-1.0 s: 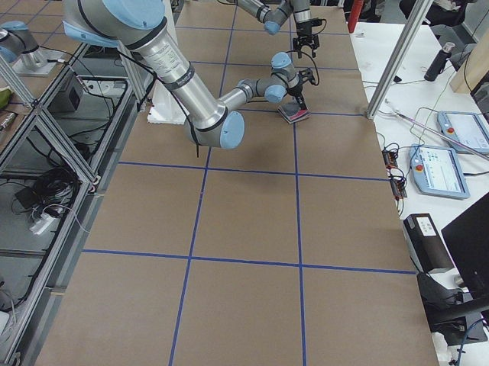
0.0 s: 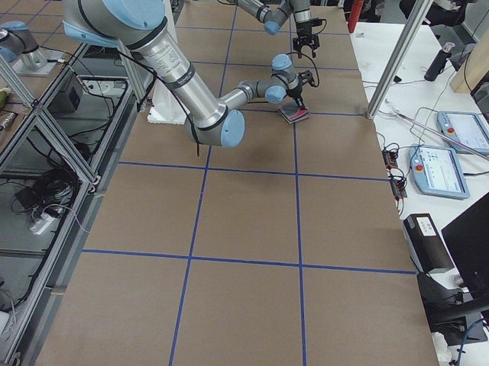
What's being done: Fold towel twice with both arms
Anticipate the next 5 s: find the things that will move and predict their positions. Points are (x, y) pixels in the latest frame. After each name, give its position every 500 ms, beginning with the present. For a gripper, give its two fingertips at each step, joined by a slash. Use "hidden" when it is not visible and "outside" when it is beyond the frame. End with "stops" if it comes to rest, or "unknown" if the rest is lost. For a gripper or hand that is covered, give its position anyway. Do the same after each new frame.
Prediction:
folded grey and pink towel: (294, 112) (294, 112) (298, 114) (302, 117) (305, 122) stops
robot's left gripper: (299, 59)/(312, 58) (299, 59)/(312, 59) (299, 60)/(312, 59) (299, 60)/(312, 59) (299, 59)/(312, 59) (299, 59)/(311, 58) (297, 58)/(310, 57) (296, 51)/(305, 51) (294, 31)/(296, 35) (289, 9)/(286, 16) (279, 7)/(277, 13)
robot's right gripper: (301, 105)/(303, 109) (303, 108)/(303, 108) (309, 111)/(309, 111) (314, 117)/(314, 117) (316, 123)/(316, 124) (311, 126)/(316, 135) (307, 135)/(312, 149) (310, 162)/(312, 180) (309, 192)/(308, 213) (304, 217)/(308, 241) (292, 224)/(297, 249)

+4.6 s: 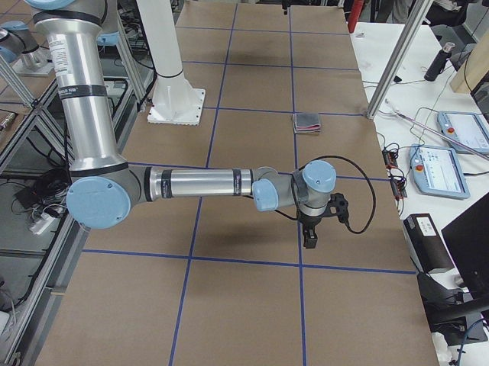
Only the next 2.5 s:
robot's left gripper: (287, 8)/(284, 15) (279, 7)/(277, 13) (277, 3)/(275, 9) stops
robot's right gripper: (302, 219)/(307, 243) (291, 225)/(295, 249) (282, 229)/(285, 254) (282, 225)/(285, 249) (283, 223)/(286, 247) (276, 219)/(277, 244)

